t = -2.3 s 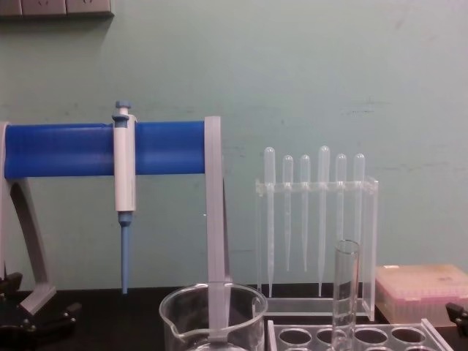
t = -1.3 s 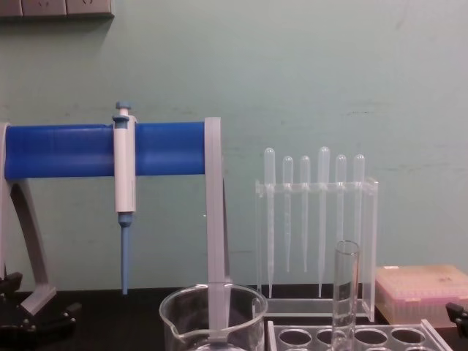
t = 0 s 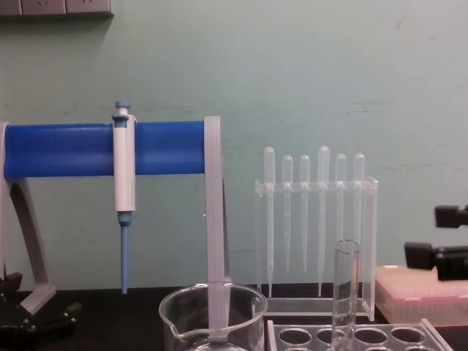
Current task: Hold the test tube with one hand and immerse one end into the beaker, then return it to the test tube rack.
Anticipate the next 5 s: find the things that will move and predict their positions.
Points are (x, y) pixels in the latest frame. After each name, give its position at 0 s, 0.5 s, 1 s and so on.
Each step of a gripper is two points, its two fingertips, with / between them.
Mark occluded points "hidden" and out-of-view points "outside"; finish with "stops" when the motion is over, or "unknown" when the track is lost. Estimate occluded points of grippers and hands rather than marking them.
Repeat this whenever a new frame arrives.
glass test tube: (343, 339) (343, 339) (343, 339) (343, 339) (343, 339) (344, 336) (344, 333) (347, 298) (348, 239) (358, 212) (366, 202)
robot's right gripper: (413, 256)/(443, 217) (391, 311)/(402, 261) (351, 325)/(359, 272) (324, 316)/(334, 267) (320, 315)/(330, 267) (321, 303)/(327, 276) (326, 294)/(329, 282) (332, 258)/(335, 248) (329, 194)/(331, 188) (334, 170)/(334, 164) (346, 158)/(347, 153)

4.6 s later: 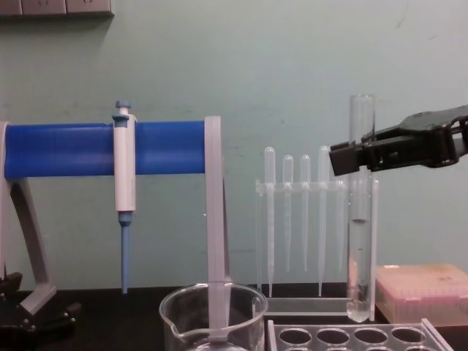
glass test tube: (361, 208) (367, 200) stops
robot's right gripper: (338, 166)/(338, 161) (346, 158)/(347, 153) stops

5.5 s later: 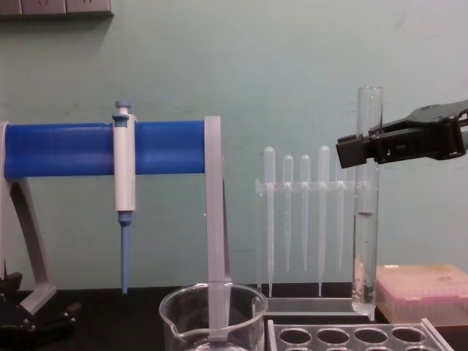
glass test tube: (367, 200) (367, 200) (367, 200) (367, 200) (367, 200) (367, 200) (367, 200) (367, 200) (362, 196) (301, 171) (249, 174)
robot's right gripper: (345, 158)/(346, 153) (345, 158)/(346, 153) (345, 158)/(346, 153) (345, 158)/(346, 153) (345, 158)/(346, 153) (345, 158)/(346, 153) (345, 158)/(346, 153) (345, 158)/(346, 153) (344, 158)/(345, 153) (280, 123)/(282, 118) (213, 126)/(216, 122)

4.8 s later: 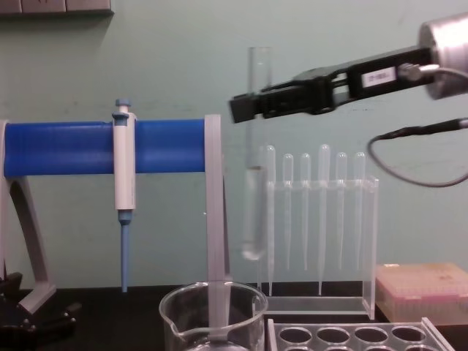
glass test tube: (257, 154) (238, 204) (219, 254) (218, 292) (219, 308) stops
robot's right gripper: (234, 114)/(237, 110) (202, 154)/(205, 149) (197, 218)/(200, 211) (195, 264)/(199, 256) (198, 277)/(202, 268) stops

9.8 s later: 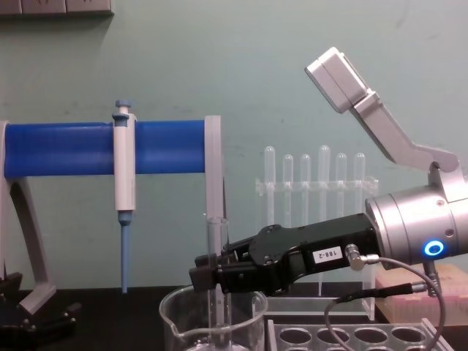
glass test tube: (219, 311) (219, 311) (219, 311) (219, 311) (219, 311) (219, 311) (218, 274) (216, 227) (246, 134) (327, 175) (352, 216)
robot's right gripper: (198, 280)/(202, 271) (198, 280)/(202, 271) (198, 280)/(202, 271) (198, 280)/(202, 271) (198, 280)/(202, 271) (198, 280)/(202, 271) (199, 266)/(203, 257) (193, 188)/(197, 180) (224, 94)/(228, 88) (305, 136)/(309, 128) (331, 179)/(335, 170)

